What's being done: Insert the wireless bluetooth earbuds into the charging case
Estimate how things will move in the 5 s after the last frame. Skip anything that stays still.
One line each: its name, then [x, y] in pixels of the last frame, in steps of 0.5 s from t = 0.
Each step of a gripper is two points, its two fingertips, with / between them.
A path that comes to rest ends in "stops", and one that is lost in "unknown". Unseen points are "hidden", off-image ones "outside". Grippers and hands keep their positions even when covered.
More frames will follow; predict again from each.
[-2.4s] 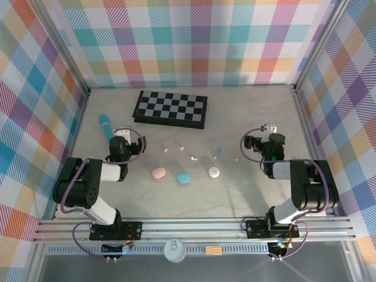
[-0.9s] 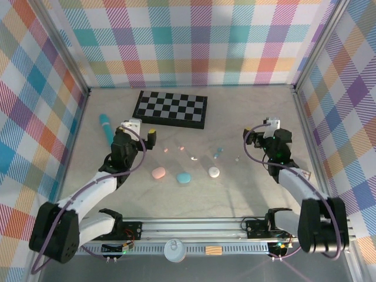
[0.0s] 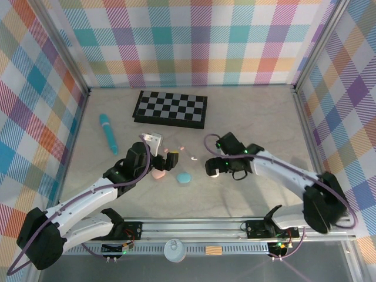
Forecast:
white charging case: [214, 172] [214, 172] [214, 172] [215, 170] [218, 160] [215, 153] [214, 150] [214, 149] [213, 147] [212, 142] [213, 142]
robot's left gripper: [156, 146]/[176, 153] [149, 146]/[170, 152] [146, 146]/[167, 153] [147, 146]/[167, 154] [164, 151]/[183, 160] [196, 158]/[210, 165] [212, 150]/[220, 154] [214, 149]/[217, 150] [211, 148]/[213, 149] [208, 140]/[209, 142] [212, 140]/[212, 142]
robot's right gripper: [210, 170]/[229, 166] [211, 176]/[218, 164] [210, 177]/[214, 166] [211, 173]/[215, 166] [213, 160]/[220, 157] [211, 146]/[218, 148] [212, 146]/[218, 148] [213, 146]/[219, 147] [212, 142]/[223, 144] [220, 141]/[226, 138] [218, 145]/[219, 142]

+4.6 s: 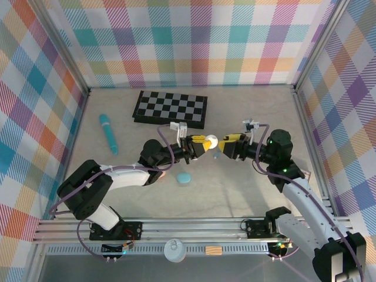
white charging case: [211, 142] [213, 142] [213, 142] [214, 143] [214, 144] [212, 145] [210, 146] [209, 147] [209, 147] [206, 144] [204, 149]
robot's left gripper: [209, 140]/[210, 142] [212, 140]/[212, 142] [211, 141]/[211, 143] [211, 140]/[211, 145] [206, 140]/[208, 152] [208, 147]/[209, 155] [210, 149]/[210, 154] [210, 149]/[210, 154] [210, 149]/[210, 152] [209, 147]/[209, 150] [205, 152]/[206, 156]
robot's right gripper: [219, 143]/[224, 138] [217, 145]/[218, 142] [215, 146]/[216, 143] [215, 146]/[215, 144] [217, 145]/[218, 143] [215, 148]/[216, 146] [214, 148]/[214, 147] [213, 149]/[214, 148] [212, 151]/[213, 147] [210, 146]/[214, 139] [208, 135]/[215, 126]

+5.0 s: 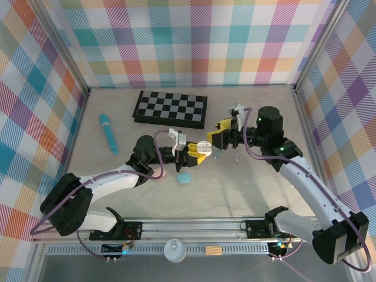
white charging case: [204, 149] [198, 150] [196, 150] [195, 151] [195, 151] [194, 152] [194, 153] [193, 155] stops
white earbud: [237, 159] [237, 159] [237, 159] [237, 159] [234, 164] [233, 167] stops
robot's left gripper: [205, 152]/[206, 156] [199, 153]/[200, 157] [197, 152]/[198, 156] [196, 152]/[197, 156] [195, 153]/[196, 157] [195, 154]/[196, 157] [194, 155]/[195, 159] [193, 157]/[194, 161] stops
robot's right gripper: [208, 135]/[215, 126] [231, 123]/[245, 126] [232, 145]/[243, 150] [228, 152]/[238, 156] [218, 155]/[228, 157] [219, 156]/[229, 157] [224, 157]/[236, 156] [226, 166]/[235, 163] [226, 166]/[234, 163] [227, 166]/[235, 164] [230, 167]/[235, 166]

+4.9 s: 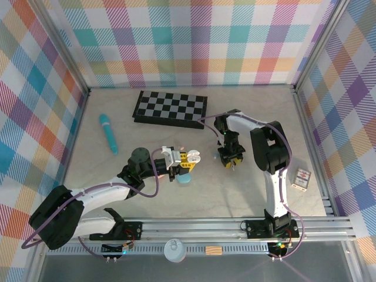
white charging case: [193, 157] [194, 156] [195, 155] [200, 152] [209, 148] [215, 145] [216, 143] [216, 141] [216, 140] [199, 141] [178, 141]
white earbud: [233, 167] [233, 167] [232, 162] [229, 151] [225, 143] [220, 140] [218, 139] [218, 139] [217, 139] [200, 140] [180, 142]
robot's left gripper: [194, 159]/[194, 163] [194, 159]/[194, 163] [194, 158]/[195, 162] [198, 153]/[200, 156] [210, 151]/[211, 154] [217, 147]/[218, 150] [218, 145]/[219, 148] [217, 143]/[219, 146] [218, 142]/[219, 145] [213, 142]/[215, 145] [185, 137]/[187, 139]
robot's right gripper: [229, 167]/[235, 165] [230, 167]/[234, 166] [229, 162]/[233, 161] [226, 150]/[230, 149] [224, 139]/[228, 139] [217, 135]/[221, 135] [217, 135]/[220, 134] [218, 137]/[221, 136] [216, 137]/[223, 136] [219, 135]/[230, 133] [217, 138]/[227, 139]

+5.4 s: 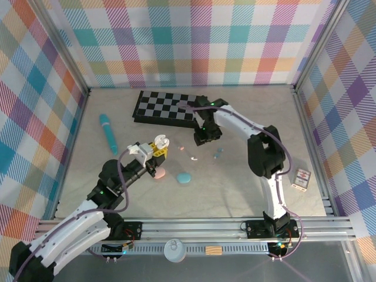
white charging case: [162, 142] [156, 151] [157, 152] [157, 152] [157, 152] [158, 152] [164, 149] [179, 146] [190, 137] [195, 133] [197, 131]
white earbud: [163, 143] [158, 152] [159, 153] [159, 153] [159, 153] [160, 153] [166, 150] [181, 147] [192, 138] [197, 134] [199, 132]
white earbud: [194, 159] [194, 159] [194, 159] [194, 159] [194, 159] [193, 159] [199, 145] [201, 136] [202, 130] [200, 129] [199, 128]
robot's left gripper: [163, 145]/[166, 147] [158, 154]/[161, 156] [159, 154]/[161, 157] [159, 154]/[161, 157] [159, 155]/[162, 157] [159, 155]/[162, 157] [165, 152]/[168, 155] [180, 148]/[182, 151] [191, 140]/[194, 142] [198, 134]/[200, 136] [199, 134]/[202, 136]
robot's right gripper: [200, 144]/[209, 141] [190, 156]/[197, 150] [191, 161]/[195, 156] [191, 160]/[195, 156] [191, 160]/[194, 156] [190, 159]/[193, 156] [195, 143]/[199, 141] [200, 133]/[203, 132] [202, 128]/[206, 127] [199, 128]/[202, 128] [198, 126]/[201, 126]

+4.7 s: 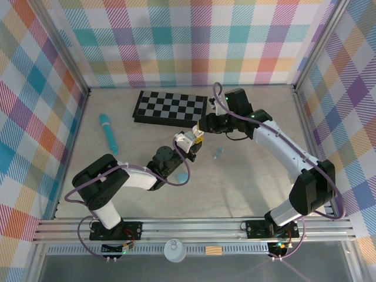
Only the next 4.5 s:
robot's right gripper: [198, 126]/[201, 127] [197, 127]/[200, 128] [198, 128]/[200, 128] [196, 127]/[203, 128] [198, 127]/[205, 128] [199, 127]/[205, 128] [198, 123]/[204, 124] [200, 125]/[206, 125] [202, 128]/[207, 129] [204, 127]/[210, 129]

